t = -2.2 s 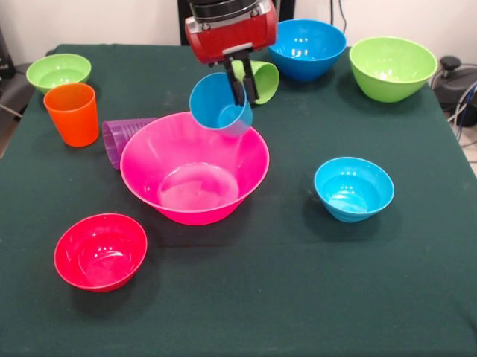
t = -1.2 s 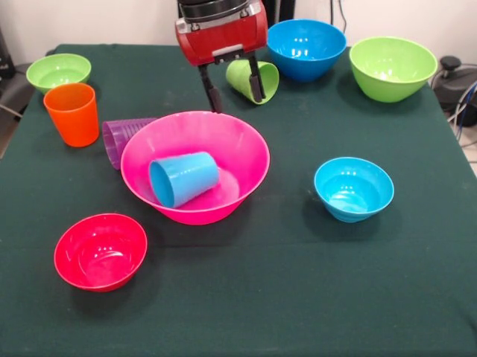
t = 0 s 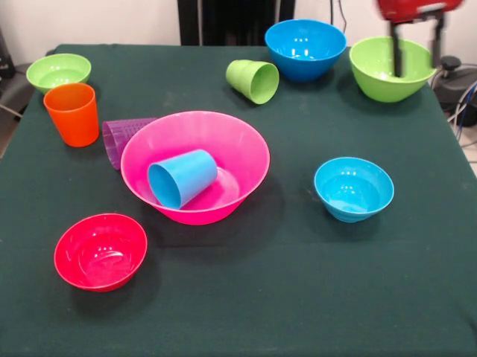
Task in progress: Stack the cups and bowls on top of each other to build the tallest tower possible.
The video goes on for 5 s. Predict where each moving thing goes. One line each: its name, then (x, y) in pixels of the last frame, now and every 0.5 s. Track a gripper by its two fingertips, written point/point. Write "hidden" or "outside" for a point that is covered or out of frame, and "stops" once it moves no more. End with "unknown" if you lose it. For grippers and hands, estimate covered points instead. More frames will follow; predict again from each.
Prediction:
gripper: (446, 67)/(418, 74) outside/(458, 91) (424, 123)/(392, 126) (390, 138)/(359, 139) (415, 137)/(384, 139) (401, 146)/(369, 147) (380, 155)/(349, 154) (392, 154)/(361, 153) (397, 156)/(366, 156) (389, 175)/(358, 172) (387, 179)/(355, 176)

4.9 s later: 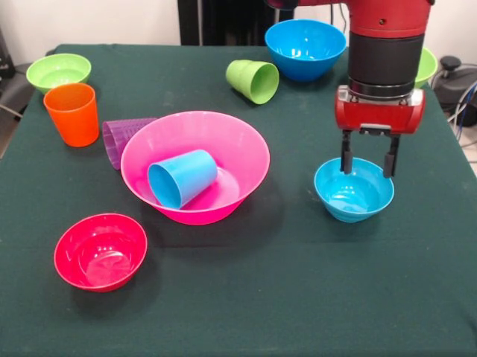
small light blue bowl: (354, 190) (354, 190) (354, 190) (354, 190) (354, 190) (351, 188) (346, 187) (337, 190) (338, 190) (343, 190) (347, 189)
gripper: (386, 178)/(354, 175) (404, 187)/(372, 185) (401, 199)/(369, 197) (392, 208)/(361, 206) (390, 213)/(359, 211) (379, 209)/(348, 206) (386, 201)/(356, 199) (392, 198)/(362, 196) (397, 194)/(368, 193) (388, 189)/(382, 189) (388, 186)/(388, 186)

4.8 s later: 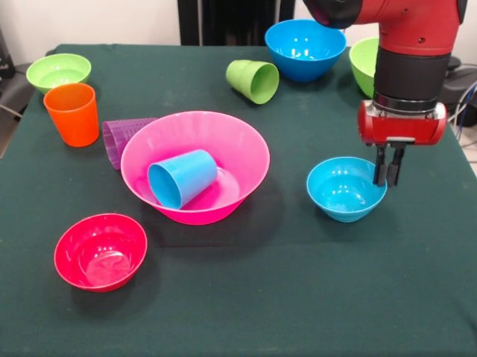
blue cup: (183, 178) (183, 178) (183, 178) (183, 178) (183, 178) (177, 180) (173, 181) stops
small light blue bowl: (347, 189) (347, 189) (310, 149) (281, 113) (281, 115) (275, 120) (282, 128) (287, 115) (292, 94) (280, 83) (247, 93)
gripper: (387, 187)/(387, 187) (388, 186)/(388, 186) (359, 149)/(359, 149) (317, 105)/(317, 105) (325, 99)/(325, 99) (313, 122)/(313, 122) (319, 127)/(319, 127) (327, 117)/(327, 117) (332, 74)/(332, 74) (329, 62)/(329, 62) (284, 75)/(284, 75)

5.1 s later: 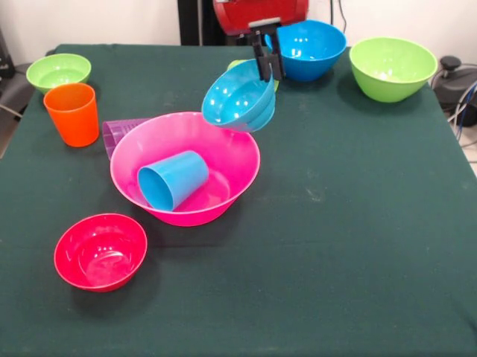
small light blue bowl: (238, 96) (244, 98) (244, 98) (238, 97) (226, 97) (223, 107) (219, 148) (218, 164) stops
gripper: (279, 77)/(279, 77) (280, 80)/(280, 80) (281, 79)/(281, 79) (275, 79)/(275, 79) (260, 76)/(260, 76) (251, 79)/(251, 79) (271, 77)/(241, 86) (275, 75)/(245, 85) (322, 60)/(291, 70) (457, 47)/(428, 57) (434, 67)/(401, 76)

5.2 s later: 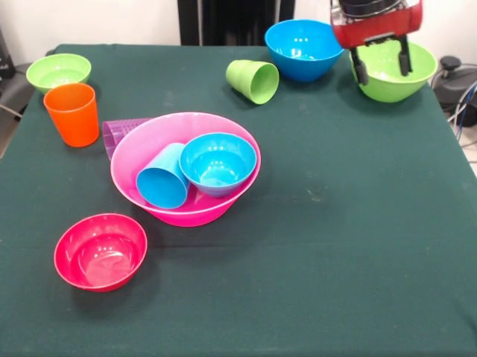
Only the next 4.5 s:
gripper: (408, 74)/(376, 81) (418, 54)/(386, 61) outside/(451, 33) outside/(474, 31) (461, 24)/(430, 31) (412, 33)/(381, 39) (419, 22)/(394, 22) (408, 22)/(386, 16) (364, 67)/(340, 60) (360, 82)/(336, 74)

